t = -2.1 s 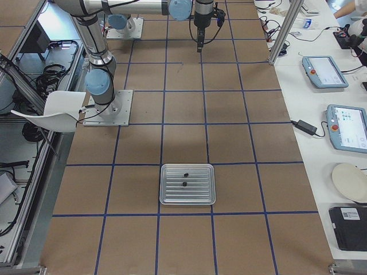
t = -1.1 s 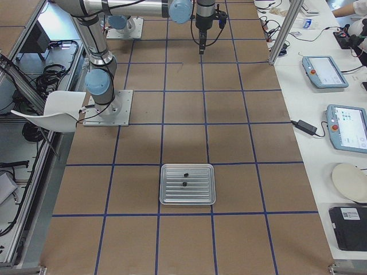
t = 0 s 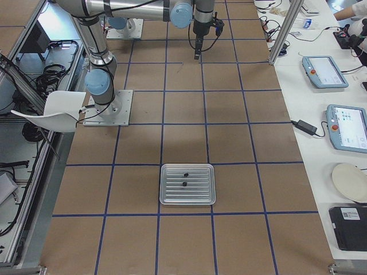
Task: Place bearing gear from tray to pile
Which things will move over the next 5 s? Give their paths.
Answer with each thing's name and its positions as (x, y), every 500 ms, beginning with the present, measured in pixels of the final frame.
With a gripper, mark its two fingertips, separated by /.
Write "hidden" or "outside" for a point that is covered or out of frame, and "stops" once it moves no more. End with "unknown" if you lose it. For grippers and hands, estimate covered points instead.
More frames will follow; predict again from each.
robot's right gripper: (198, 48)/(196, 59) (201, 61)/(200, 73) (205, 85)/(204, 99) (199, 134)/(197, 151) (194, 158)/(191, 176) (192, 161)/(190, 178) (189, 162)/(191, 179) (186, 167)/(188, 180) (185, 170)/(187, 179) (185, 172)/(187, 178) (187, 173)/(188, 175)

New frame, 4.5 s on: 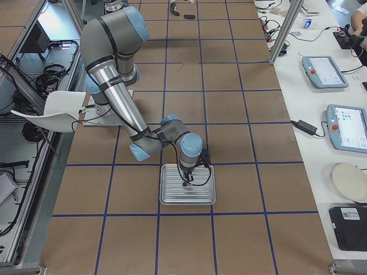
small black bearing gear: hidden hidden (202, 119) (200, 105) (195, 78) (192, 60) hidden hidden hidden hidden hidden
robot's left gripper: outside/(186, 0) outside/(186, 0) outside/(186, 0) outside outside outside/(187, 0) outside/(187, 3) outside/(188, 4) (191, 4)/(190, 12) (192, 25)/(190, 33) (190, 39)/(188, 46)
robot's right gripper: (185, 173)/(186, 177) (187, 172)/(188, 175) (197, 142)/(198, 144) (203, 97)/(203, 98) (194, 68)/(194, 70) (189, 57)/(189, 58) (183, 53)/(183, 54) (192, 51)/(191, 58) (198, 68)/(196, 79) (194, 111)/(193, 125) (184, 154)/(183, 171)

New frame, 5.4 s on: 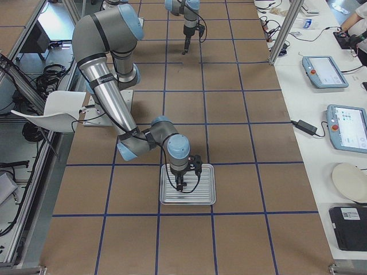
small black bearing gear: (183, 54) (183, 54) (186, 51) (189, 47) (192, 44) hidden hidden hidden hidden hidden hidden
small black bearing gear: (185, 184) (185, 184) (186, 186) (187, 188) (188, 183) (193, 138) (197, 94) (196, 73) (190, 63) (188, 58) (188, 57)
robot's left gripper: (188, 44)/(187, 51) (187, 47)/(186, 54) (185, 49)/(184, 54) (186, 50)/(186, 52) (196, 37)/(195, 39) (202, 14)/(201, 16) (199, 4)/(199, 6) (194, 3)/(193, 4) (189, 8)/(189, 9) (188, 9)/(188, 10) (196, 3)/(194, 9)
robot's right gripper: (179, 171)/(180, 188) (182, 177)/(183, 189) (184, 180)/(186, 189) (185, 183)/(186, 188) (188, 179)/(189, 183) (200, 137)/(201, 141) (201, 91)/(202, 94) (193, 64)/(193, 66) (188, 54)/(188, 56) (192, 51)/(192, 55) (206, 53)/(206, 63)

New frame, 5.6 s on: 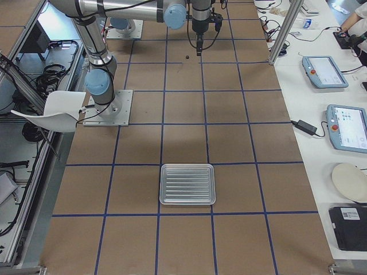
robot's left gripper: (208, 14)/(208, 21) (201, 34)/(200, 41) (192, 43)/(190, 50) (190, 47)/(188, 55) (189, 51)/(188, 57) (189, 52)/(188, 57) (190, 53)/(189, 55) (200, 37)/(199, 40) (207, 13)/(207, 15) outside/(205, 1) outside

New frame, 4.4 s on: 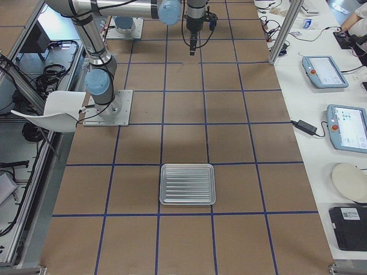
robot's left gripper: (206, 1)/(206, 3) outside outside/(193, 1) (190, 4)/(190, 5) (189, 6)/(189, 7) (189, 7)/(189, 8) outside/(194, 4) outside outside outside outside

